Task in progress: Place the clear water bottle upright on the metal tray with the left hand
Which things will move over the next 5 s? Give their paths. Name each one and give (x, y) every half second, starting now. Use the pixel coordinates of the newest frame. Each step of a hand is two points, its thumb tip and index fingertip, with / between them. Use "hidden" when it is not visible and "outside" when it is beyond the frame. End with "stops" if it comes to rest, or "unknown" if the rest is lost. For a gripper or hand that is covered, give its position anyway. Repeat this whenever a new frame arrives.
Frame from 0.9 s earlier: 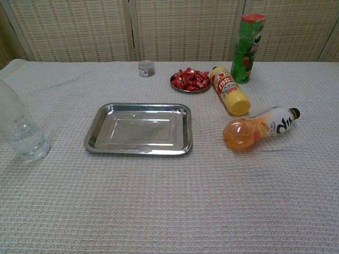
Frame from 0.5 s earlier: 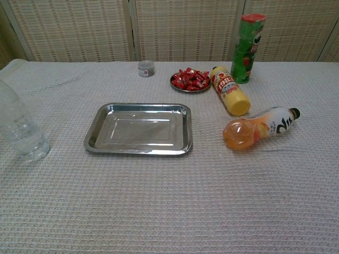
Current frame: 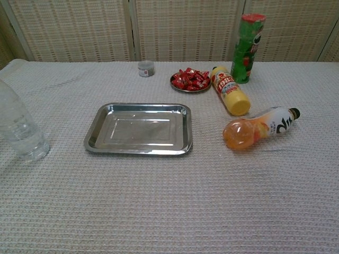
clear water bottle: (17, 120) (17, 119) (19, 116) hidden (17, 89) (9, 84) (10, 63) (18, 60) (28, 76) (90, 81) (120, 96)
left robot hand: outside (6, 129)/(15, 94) (20, 129)/(26, 97) outside (10, 93)/(13, 66) outside outside (3, 56)/(13, 25) (24, 87)/(31, 58) (95, 100)/(97, 71) (124, 114)/(126, 87)

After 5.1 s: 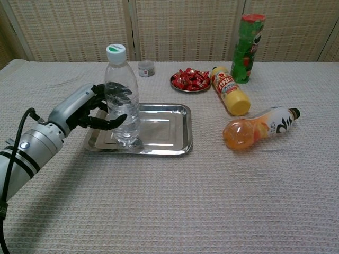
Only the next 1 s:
left robot hand: (126, 116)/(129, 89) (122, 123)/(122, 85) (78, 130)/(86, 87)

